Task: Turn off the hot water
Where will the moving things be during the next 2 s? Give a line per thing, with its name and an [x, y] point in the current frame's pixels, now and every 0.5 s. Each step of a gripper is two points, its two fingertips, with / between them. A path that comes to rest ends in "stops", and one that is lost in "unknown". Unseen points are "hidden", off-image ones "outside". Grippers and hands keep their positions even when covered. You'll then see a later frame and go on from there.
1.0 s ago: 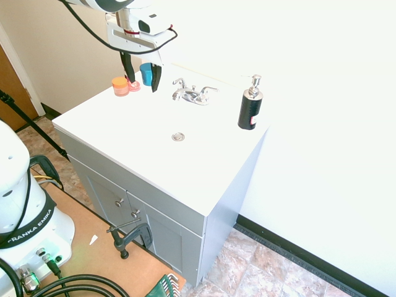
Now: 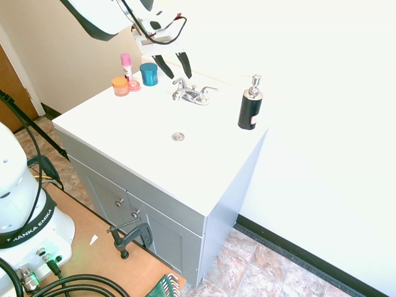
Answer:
black two-finger gripper: [172, 79]/[189, 78] [178, 84]/[194, 80] [171, 88]/[187, 86] [174, 88]/[190, 86] [174, 83]/[190, 81]

